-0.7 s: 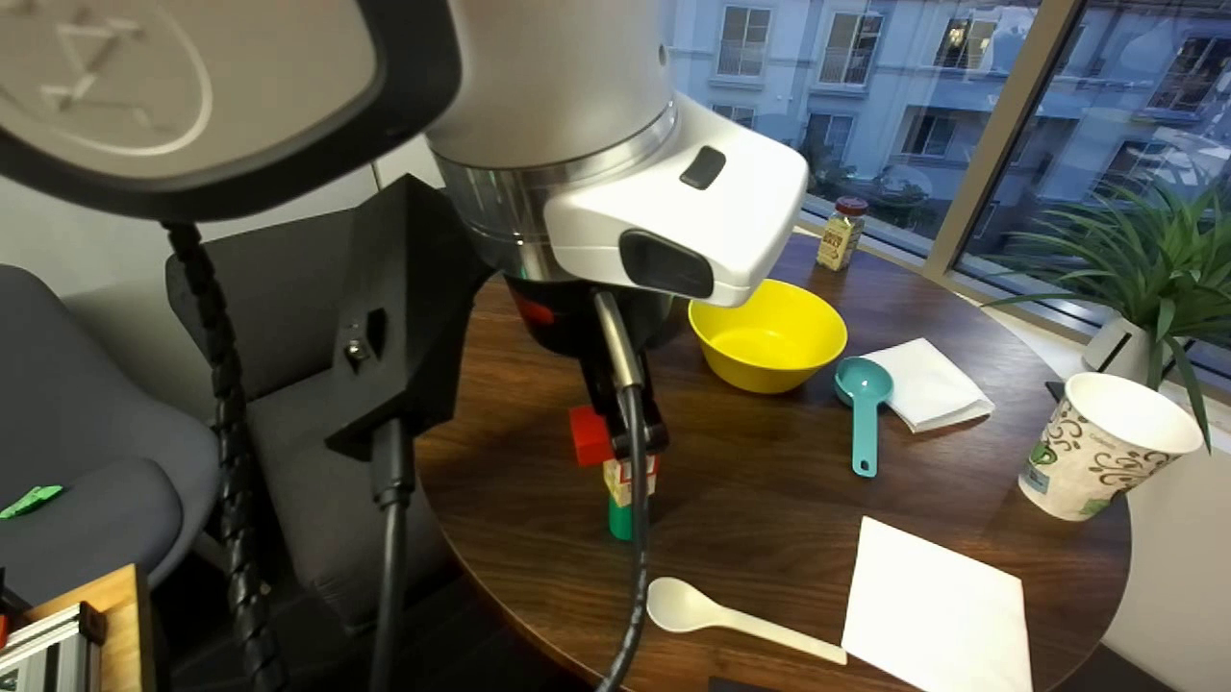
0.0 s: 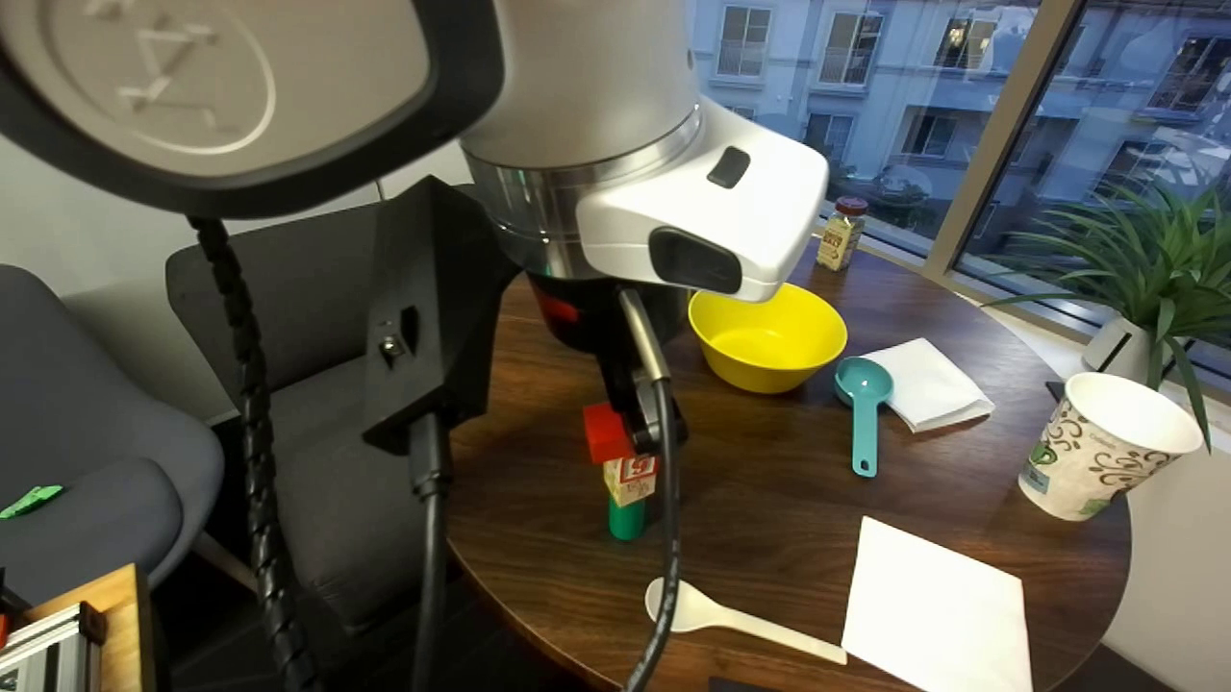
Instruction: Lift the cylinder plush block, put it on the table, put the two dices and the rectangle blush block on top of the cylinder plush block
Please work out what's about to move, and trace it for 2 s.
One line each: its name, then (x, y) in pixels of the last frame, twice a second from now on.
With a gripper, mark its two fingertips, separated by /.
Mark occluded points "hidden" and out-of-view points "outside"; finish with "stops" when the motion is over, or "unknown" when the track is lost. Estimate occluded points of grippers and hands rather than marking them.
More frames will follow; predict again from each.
gripper: (650, 453)/(636, 417) (653, 446)/(639, 410) (662, 461)/(633, 390) (671, 452)/(627, 356) (664, 378)/(635, 286)

